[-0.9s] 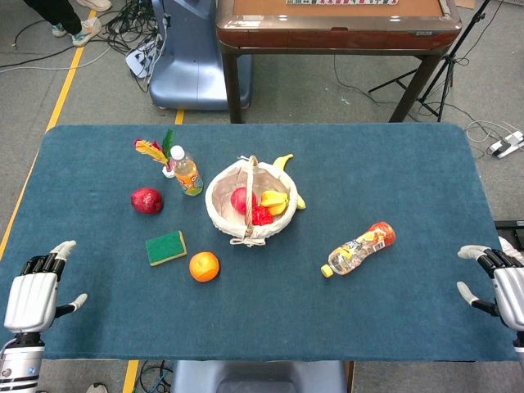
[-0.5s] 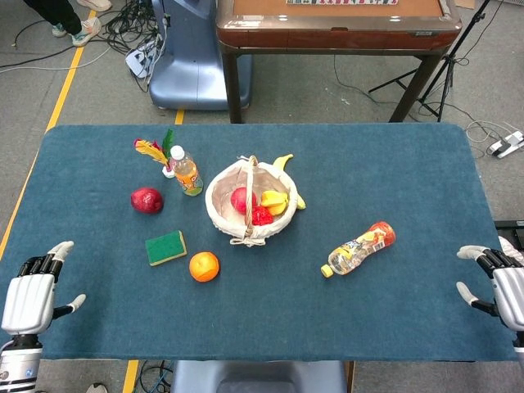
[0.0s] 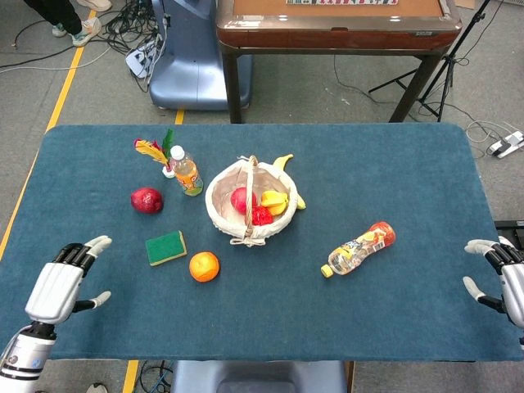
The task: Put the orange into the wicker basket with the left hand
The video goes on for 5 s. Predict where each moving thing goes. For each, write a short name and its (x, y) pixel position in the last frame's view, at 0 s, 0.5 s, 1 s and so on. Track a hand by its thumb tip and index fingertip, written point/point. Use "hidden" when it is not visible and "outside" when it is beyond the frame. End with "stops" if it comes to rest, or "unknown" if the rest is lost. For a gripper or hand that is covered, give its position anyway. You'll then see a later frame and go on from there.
orange: (204, 267) (204, 267) (204, 267) (204, 267) (205, 260) (201, 228) (212, 213) (224, 206) (230, 209) stops
left robot hand: (110, 293)/(111, 240) (160, 299)/(181, 251) (189, 294)/(215, 251) (200, 287)/(223, 248) (204, 278)/(215, 246) (204, 247)/(208, 212) (216, 232)/(218, 194) (227, 225)/(230, 178) (224, 223)/(224, 166) (189, 229)/(185, 173) (135, 256)/(128, 206)

